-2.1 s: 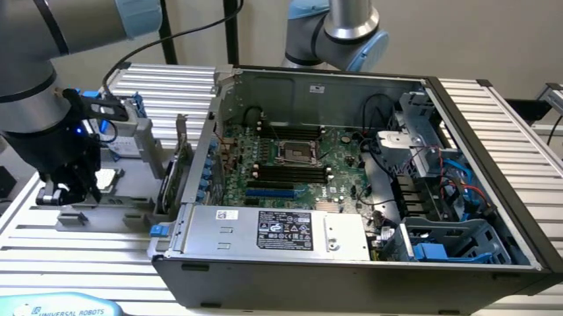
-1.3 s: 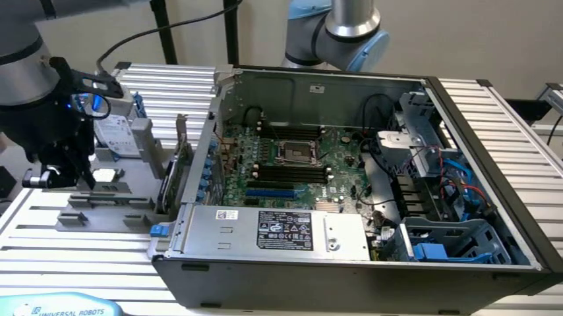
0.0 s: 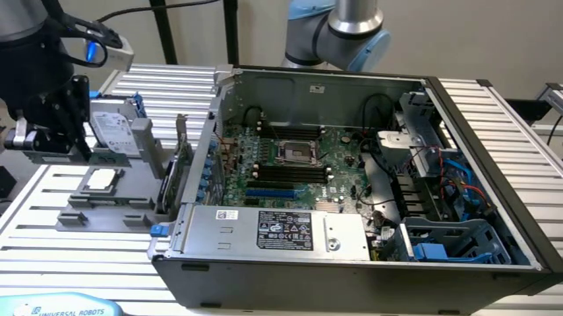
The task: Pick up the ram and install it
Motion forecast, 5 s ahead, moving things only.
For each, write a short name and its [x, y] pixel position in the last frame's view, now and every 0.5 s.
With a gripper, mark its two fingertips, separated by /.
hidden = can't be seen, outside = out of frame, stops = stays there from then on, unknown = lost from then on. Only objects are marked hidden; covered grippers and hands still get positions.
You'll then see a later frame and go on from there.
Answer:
green RAM stick: [77, 158] [81, 146] [89, 134] [100, 124] [114, 119] [132, 117] [151, 117] [172, 117] [192, 119] [212, 121] [231, 124]
gripper: [82, 156]/[81, 158] [87, 144]/[86, 146] [96, 131]/[95, 133] [109, 119]/[108, 121] [124, 114]/[124, 116] [143, 113]/[142, 115] [162, 114]/[161, 116] [181, 114]/[180, 116] [200, 115]/[199, 117] [219, 116]/[218, 118] [238, 119]/[238, 121]

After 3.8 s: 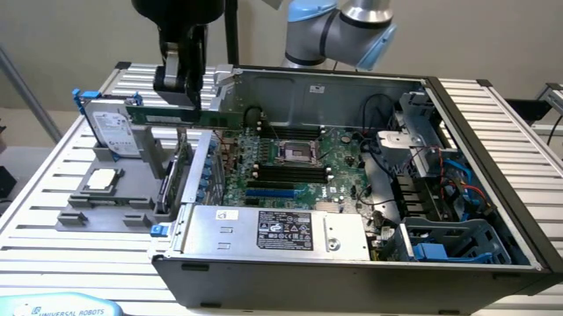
green RAM stick: [185, 118] [204, 120] [223, 123] [243, 126] [262, 128] [272, 128] [281, 126] [285, 122] [290, 118] [294, 115] [296, 116]
gripper: [192, 115]/[192, 116] [211, 115]/[211, 117] [230, 118]/[230, 119] [249, 122]/[249, 124] [267, 125]/[267, 127] [280, 127]/[280, 129] [286, 125]/[286, 126] [291, 121]/[292, 123] [295, 117]/[295, 119] [298, 114]/[298, 115] [299, 115]/[300, 116]

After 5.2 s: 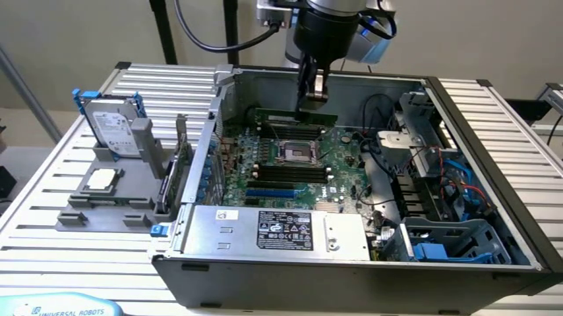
green RAM stick: [296, 117] [298, 118] [300, 120] [300, 120] [300, 120] [300, 120] [299, 122] [299, 123] [298, 126] [297, 130] [296, 134]
gripper: [300, 116]/[300, 117] [301, 118]/[301, 119] [303, 119]/[304, 121] [304, 119]/[304, 121] [304, 119]/[304, 121] [304, 119]/[304, 121] [304, 119]/[304, 121] [303, 121]/[303, 122] [301, 125]/[301, 127] [299, 129]/[299, 131] [298, 133]/[298, 135]

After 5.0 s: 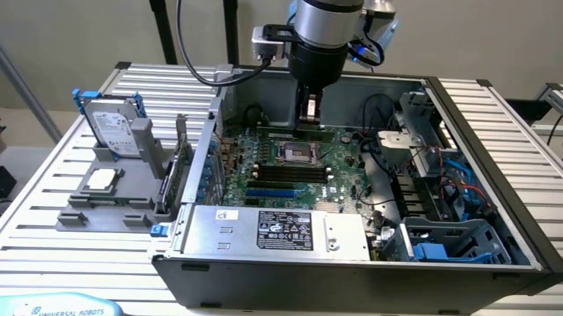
green RAM stick: [296, 134] [295, 138] [295, 143] [295, 147] [295, 151] [295, 156] [294, 161] [294, 166] [293, 169] stops
gripper: [298, 133]/[298, 135] [298, 137]/[298, 139] [298, 141]/[298, 142] [298, 145]/[298, 147] [298, 150]/[298, 151] [298, 155]/[298, 156] [298, 159]/[298, 161] [298, 163]/[298, 165] [298, 167]/[298, 168] stops

